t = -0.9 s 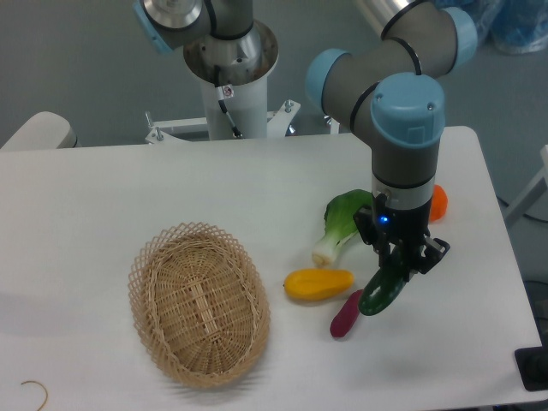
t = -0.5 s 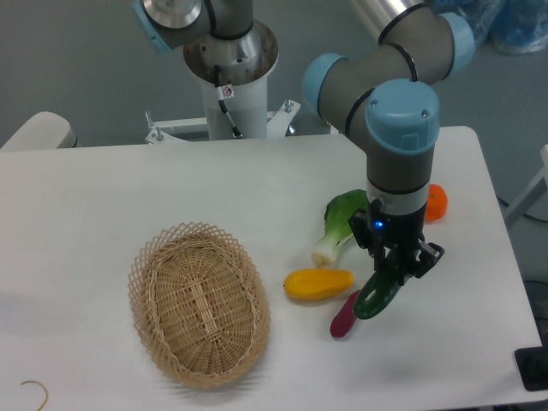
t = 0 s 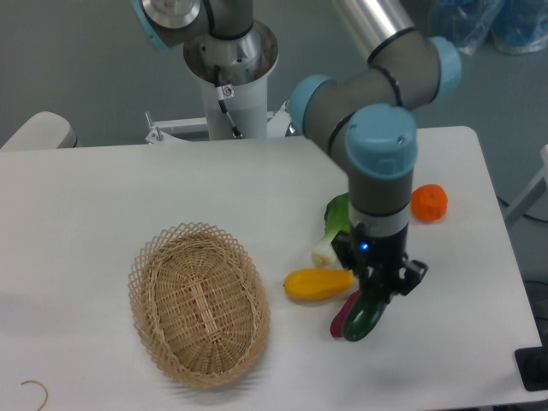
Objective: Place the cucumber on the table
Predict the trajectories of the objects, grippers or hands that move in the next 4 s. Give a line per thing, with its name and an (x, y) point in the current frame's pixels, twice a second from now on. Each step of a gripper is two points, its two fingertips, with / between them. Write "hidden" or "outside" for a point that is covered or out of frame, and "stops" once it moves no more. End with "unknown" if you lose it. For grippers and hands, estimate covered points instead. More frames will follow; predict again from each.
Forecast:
green cucumber: (371, 302) (351, 343) (366, 362) (392, 361) (400, 354) (407, 348) stops
gripper: (386, 295)/(372, 289) (352, 338)/(338, 335) (377, 357)/(365, 351) (405, 363)/(393, 356) (421, 360)/(408, 354) (416, 347)/(403, 342) (437, 349)/(391, 332) (457, 349)/(403, 335) (443, 301)/(387, 279)

